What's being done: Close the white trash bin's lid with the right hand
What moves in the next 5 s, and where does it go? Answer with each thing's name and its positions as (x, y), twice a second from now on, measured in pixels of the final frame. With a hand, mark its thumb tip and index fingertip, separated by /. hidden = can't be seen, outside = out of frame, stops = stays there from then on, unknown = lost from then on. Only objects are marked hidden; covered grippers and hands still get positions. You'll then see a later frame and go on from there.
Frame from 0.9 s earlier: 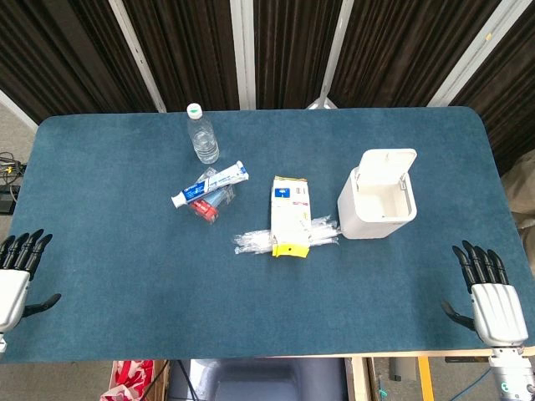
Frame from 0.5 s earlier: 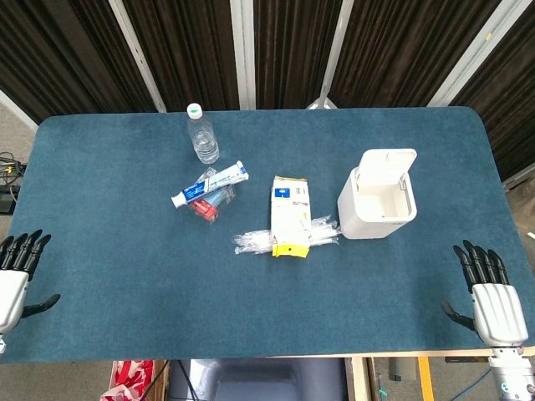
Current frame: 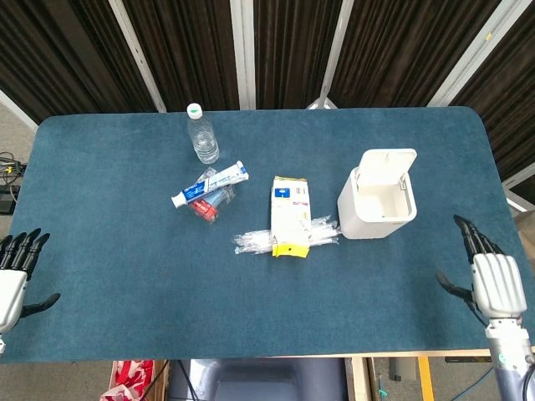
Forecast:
right robot hand: (438, 274)/(455, 216) (428, 207)/(435, 158) (405, 176)/(410, 135) (392, 173)/(389, 147) (386, 177)/(379, 157) (393, 187)/(385, 169) (403, 198)/(393, 183) (402, 213)/(392, 195) (397, 225)/(388, 204) (395, 224)/(385, 202) (407, 228)/(407, 193)

